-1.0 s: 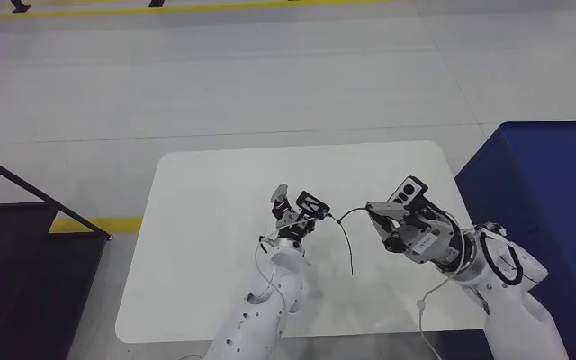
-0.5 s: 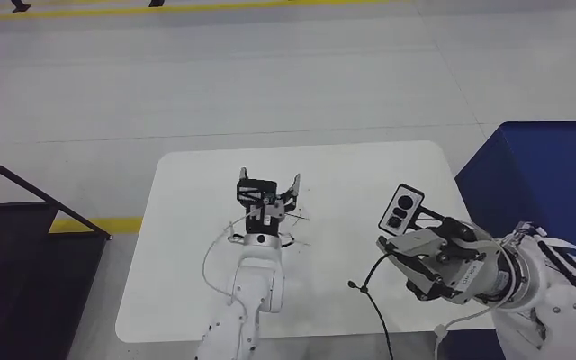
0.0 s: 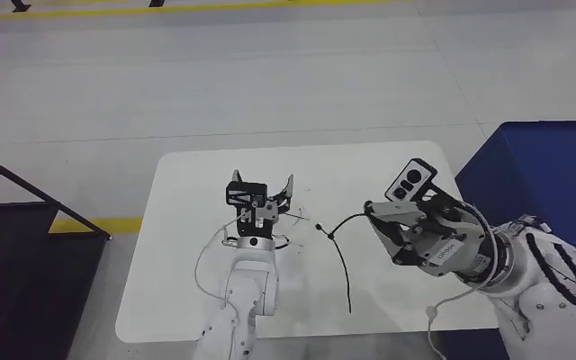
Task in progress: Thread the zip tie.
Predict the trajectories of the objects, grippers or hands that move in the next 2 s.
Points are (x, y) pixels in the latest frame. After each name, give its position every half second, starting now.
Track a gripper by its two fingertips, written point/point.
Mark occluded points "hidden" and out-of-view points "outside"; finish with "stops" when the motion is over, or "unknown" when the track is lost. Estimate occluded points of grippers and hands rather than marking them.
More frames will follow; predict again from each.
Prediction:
black zip tie: (340, 249) (301, 202) (288, 209) (285, 213) (285, 213)
robot's left gripper: (235, 171)/(297, 176) (202, 169)/(270, 165) stops
robot's right gripper: (367, 210)/(366, 211) (313, 183)/(313, 183) (295, 182)/(298, 195) (362, 135)/(352, 158) (379, 146)/(363, 167)

